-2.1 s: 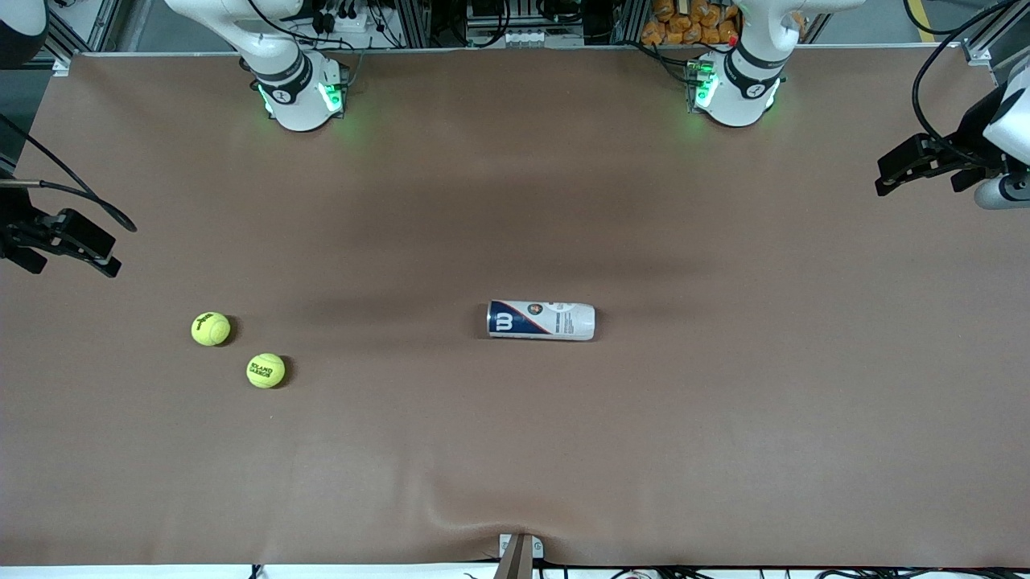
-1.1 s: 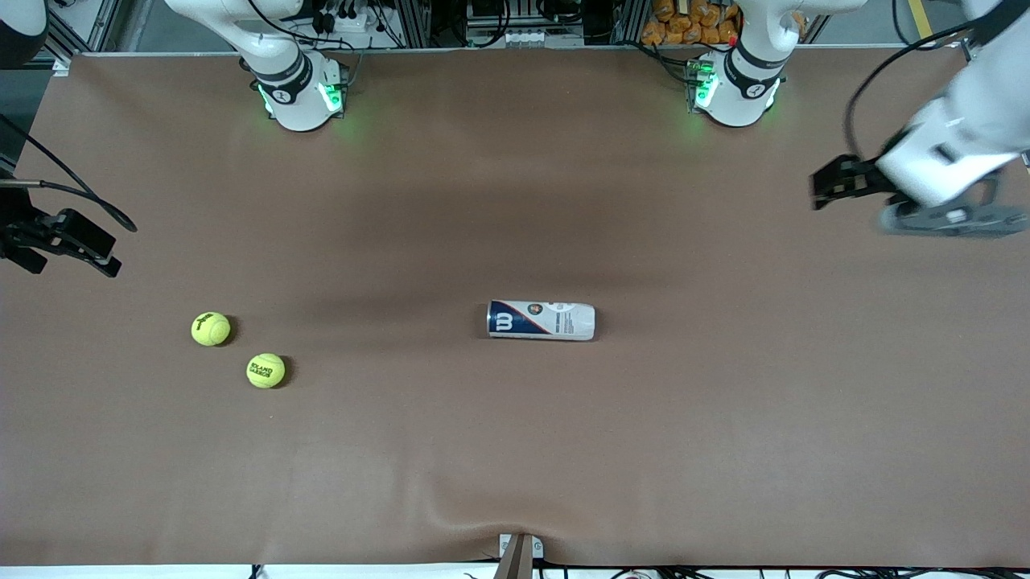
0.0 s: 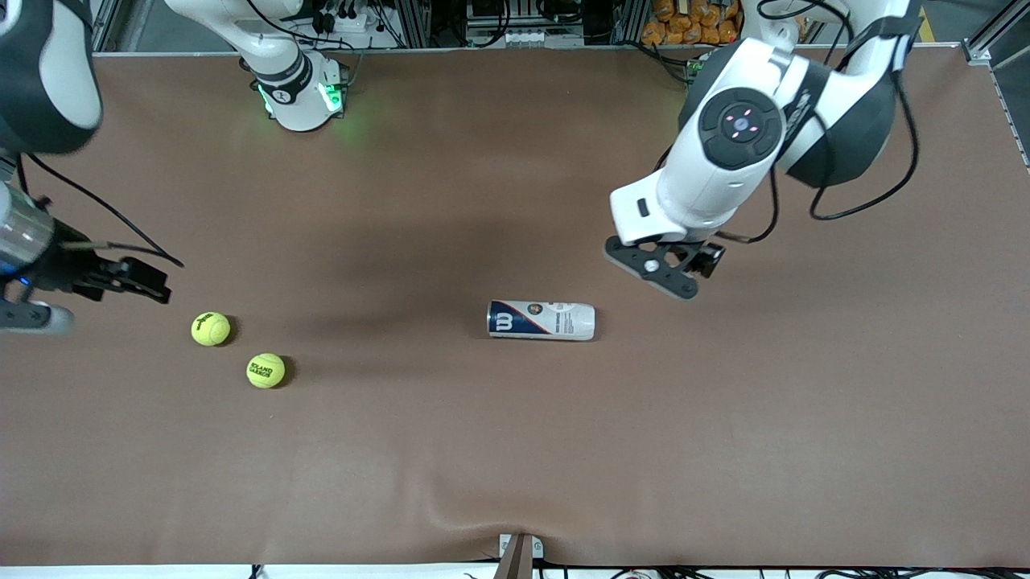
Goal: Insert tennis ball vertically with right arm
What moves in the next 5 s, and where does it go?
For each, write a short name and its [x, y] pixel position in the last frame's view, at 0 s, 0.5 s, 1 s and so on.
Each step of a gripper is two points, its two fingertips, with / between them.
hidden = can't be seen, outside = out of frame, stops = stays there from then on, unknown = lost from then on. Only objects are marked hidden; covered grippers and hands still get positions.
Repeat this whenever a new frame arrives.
yellow tennis ball: [266, 370] [266, 370] [266, 370] [266, 370] [266, 370] [266, 370] [266, 370] [266, 371] [264, 375] [262, 381] [246, 379]
robot's left gripper: [631, 239]/[682, 268] [582, 251]/[623, 285] [544, 247]/[572, 286] [532, 261]/[546, 303] [509, 274]/[519, 315] [507, 286]/[512, 326] [507, 289]/[510, 329] [504, 293]/[507, 333] stops
robot's right gripper: [103, 294]/[165, 297] [155, 330]/[208, 333] [195, 350]/[241, 352] [218, 363]/[261, 365] [235, 367]/[276, 370] [243, 370]/[283, 373] [246, 370]/[284, 373] [251, 371]/[279, 372] [247, 377]/[276, 378] [248, 383]/[278, 383] [231, 388]/[263, 387]

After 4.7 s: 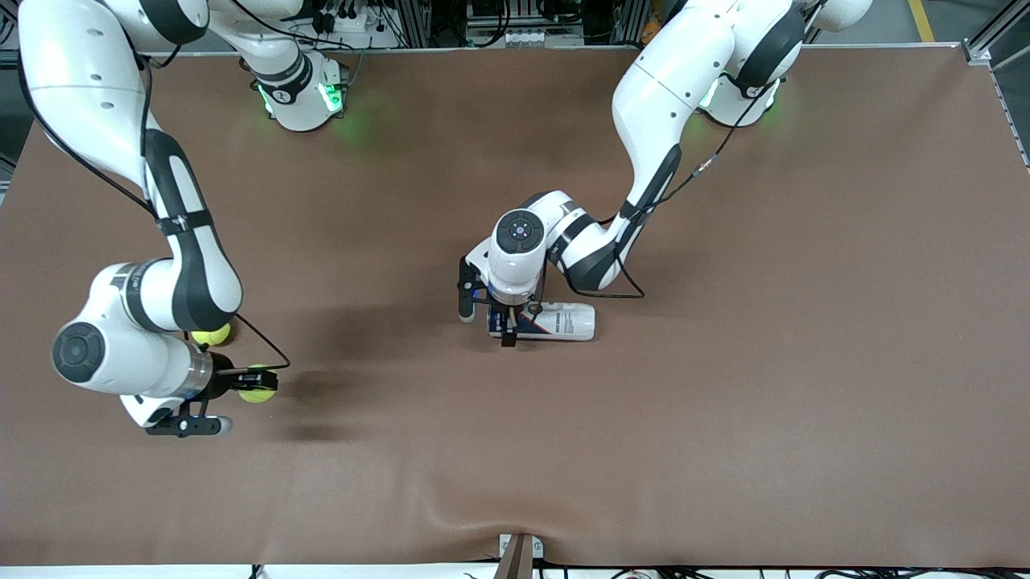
white and blue tennis ball can: [541, 320] [541, 320] [541, 320] [541, 320] [540, 320] [537, 318] [530, 312] [514, 299] [486, 272] [461, 244] [443, 233]
yellow tennis ball: [257, 383] [239, 376] [223, 367] [209, 352] [204, 336] [206, 335] stops
robot's left gripper: [504, 300]/[505, 338] [504, 301]/[504, 340] [504, 301]/[503, 340] [504, 305]/[503, 338] [505, 306]/[504, 336] [500, 307]/[499, 337] [490, 306]/[490, 338] [467, 291]/[473, 323] [433, 268]/[445, 300] [410, 251]/[430, 277] [395, 247]/[422, 267]
robot's right gripper: [242, 385]/[273, 385] [226, 384]/[260, 382] [202, 369]/[239, 365] [194, 367]/[232, 357] [187, 348]/[225, 332] [193, 348]/[230, 331] stops

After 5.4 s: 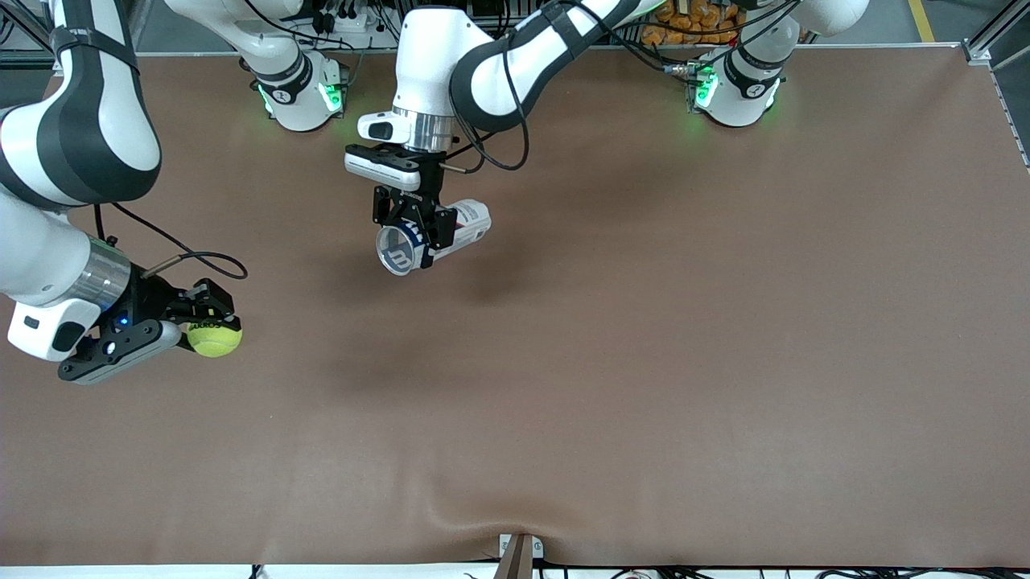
white and blue tennis ball can: [435, 236] [436, 253] [439, 263] [442, 272] [448, 284] [455, 296] [460, 306] [465, 317] [471, 327] stops
yellow tennis ball: [214, 331] [214, 331] [214, 331] [214, 330] [214, 329] [214, 328] [219, 327] [227, 326] [235, 324] [288, 313] [361, 318]
robot's left gripper: [391, 254]/[423, 268] [398, 274]/[434, 284] [406, 283]/[445, 287] [416, 292]/[456, 291] [424, 301]/[465, 300] [435, 309]/[475, 307] [439, 327]/[481, 326] [449, 338]/[490, 337] stops
robot's right gripper: [199, 344]/[236, 326] [199, 344]/[236, 326] [198, 344]/[236, 326] [199, 343]/[236, 325] [199, 341]/[236, 323] [199, 341]/[236, 323] [198, 340]/[235, 322] [198, 340]/[235, 322] [205, 338]/[242, 322] [273, 321]/[311, 309] [351, 318]/[389, 309]

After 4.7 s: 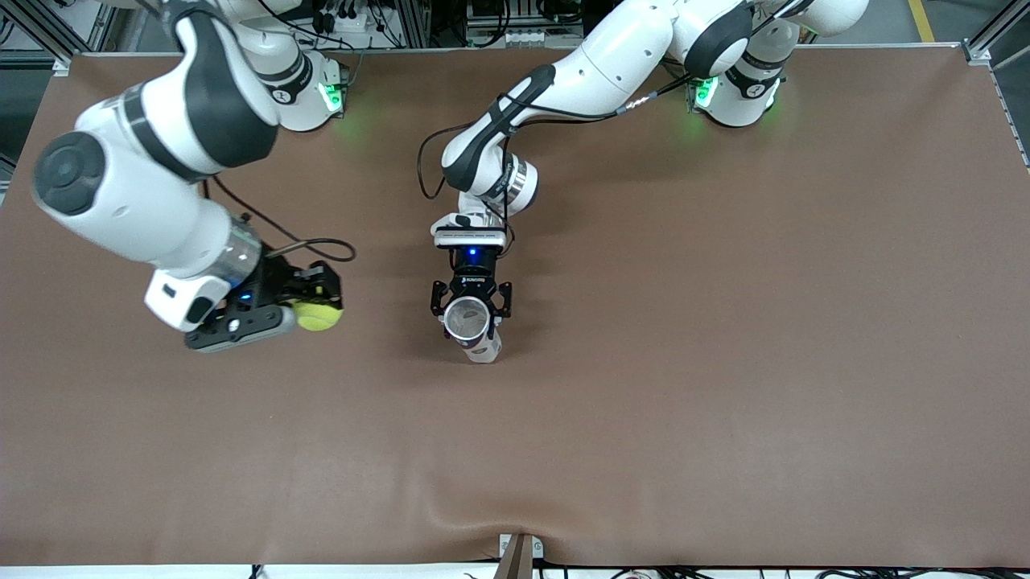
yellow tennis ball: [317, 307] [383, 324] [432, 330] [454, 325] [465, 324] [469, 329] stops
robot's right gripper: [301, 315]/[339, 304] [378, 323]/[416, 314] [409, 336]/[445, 328] [434, 326]/[469, 316] [445, 321]/[479, 311] [430, 326]/[479, 312] [363, 340]/[414, 329] [258, 345]/[307, 330] [188, 348]/[231, 327] [186, 343]/[224, 322] [189, 339]/[224, 318]

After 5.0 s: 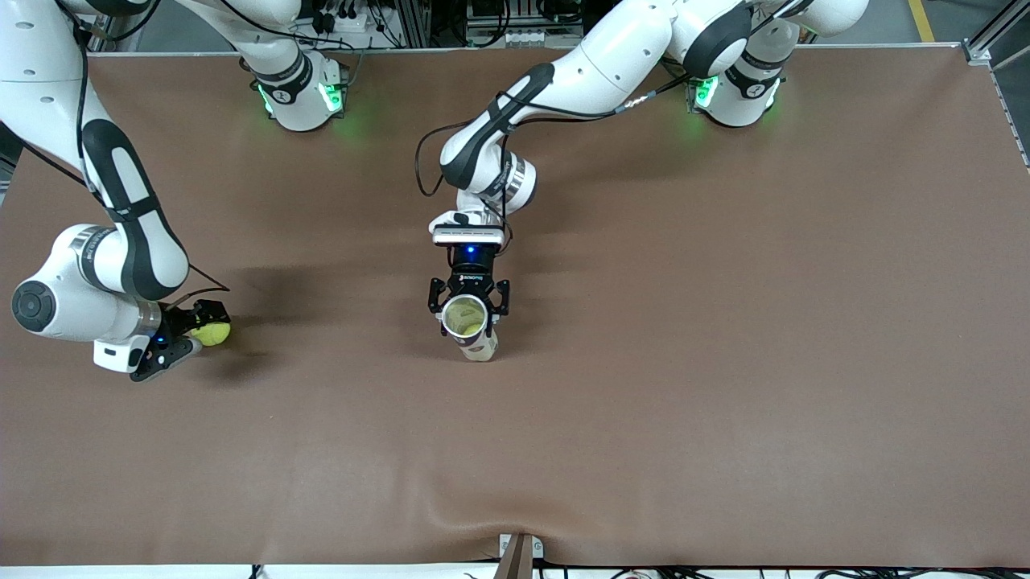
yellow tennis ball: [211, 328] [214, 328] [225, 337] [285, 331] [351, 323] [417, 310] [452, 319] [461, 320] stops
robot's right gripper: [189, 339]/[224, 318] [199, 336]/[225, 319] [210, 346]/[235, 329] [248, 349]/[277, 333] [333, 329]/[365, 319] [397, 311]/[433, 304] [431, 321]/[466, 314] [434, 323]/[473, 316] [427, 323]/[477, 315] [371, 330]/[423, 328] [255, 313]/[314, 310]

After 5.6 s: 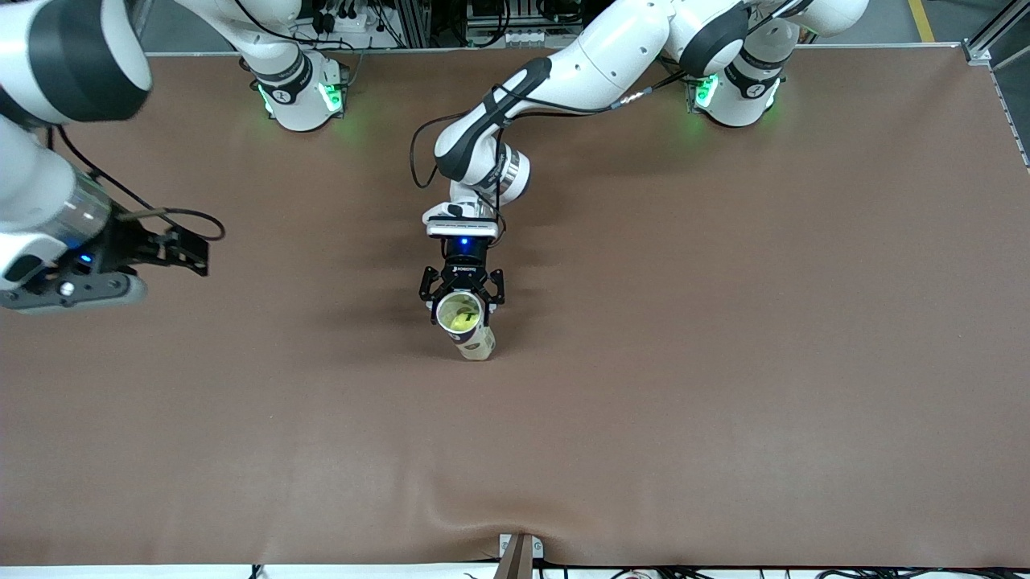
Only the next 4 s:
robot's left gripper: [436, 324]/[485, 326] [439, 328]/[488, 330] [446, 325]/[493, 327] [450, 319]/[496, 321] [448, 292]/[492, 293] [440, 252]/[483, 249] [438, 228]/[481, 222] [438, 207]/[481, 197] [443, 186]/[487, 174]
robot's right gripper: [137, 278]/[203, 269] [95, 250]/[161, 238] [80, 226]/[149, 214] [79, 225]/[147, 214] [75, 223]/[144, 212] [69, 220]/[137, 210] [62, 221]/[131, 210] [72, 219]/[140, 211] [76, 214]/[145, 207]

